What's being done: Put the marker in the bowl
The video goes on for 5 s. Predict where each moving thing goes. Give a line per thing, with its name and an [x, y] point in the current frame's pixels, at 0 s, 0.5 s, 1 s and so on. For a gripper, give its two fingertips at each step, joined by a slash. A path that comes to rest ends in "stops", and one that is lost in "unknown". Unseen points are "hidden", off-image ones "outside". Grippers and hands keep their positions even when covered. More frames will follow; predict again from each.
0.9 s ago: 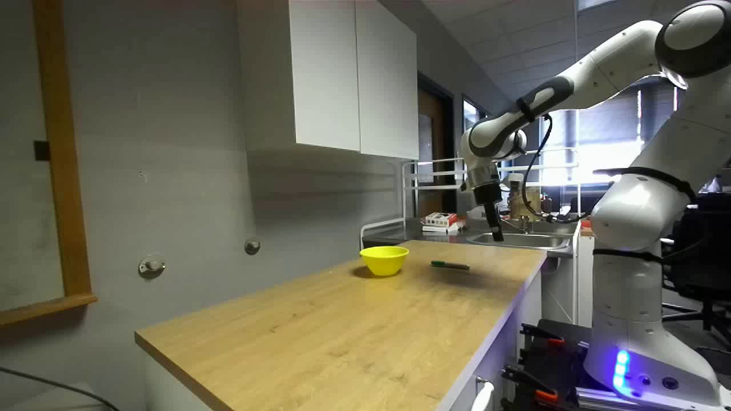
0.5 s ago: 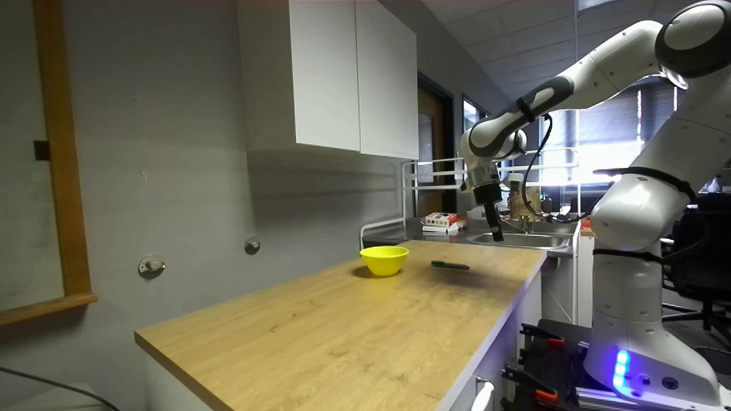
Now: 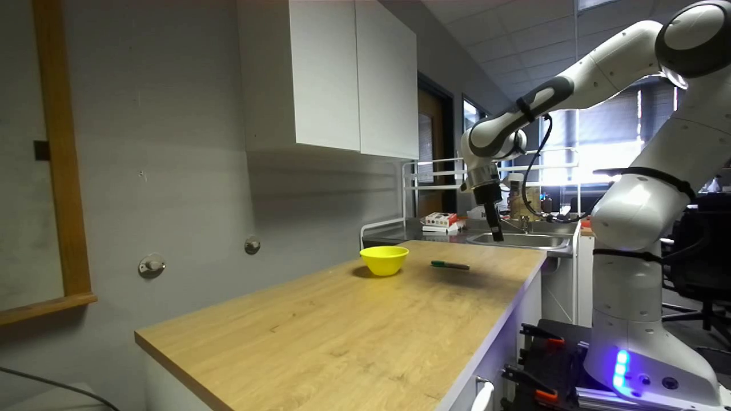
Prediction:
green-capped marker: [450, 266] [450, 266] [450, 266] [450, 266] [450, 266] [450, 266] [450, 266] [447, 261] [443, 257] [434, 247] [415, 234]
gripper: [501, 240]/[499, 240] [500, 240]/[499, 240] [484, 239]/[482, 240] [459, 239]/[455, 243] [455, 242]/[449, 247] [458, 253]/[450, 256] [460, 262]/[453, 265] [457, 264]/[455, 265] [455, 264]/[453, 264] [441, 248]/[440, 249] [418, 232]/[417, 233]

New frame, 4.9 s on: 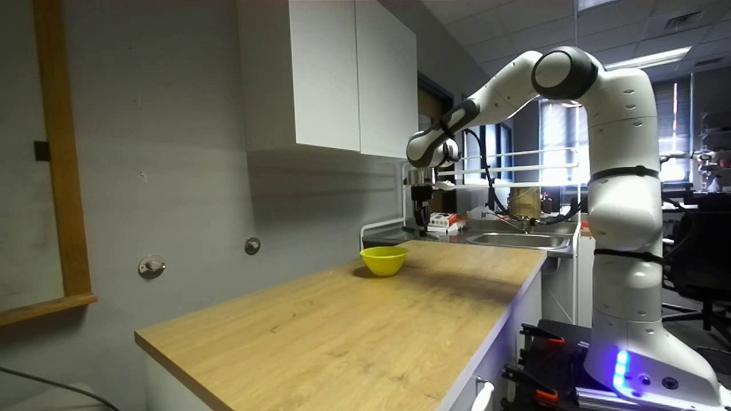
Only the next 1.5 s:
green-capped marker: [420, 234] [400, 232] [387, 239] [380, 243]
gripper: [425, 234]/[424, 235] [404, 233]/[403, 234] [386, 242]/[385, 242] [384, 247]/[382, 247]

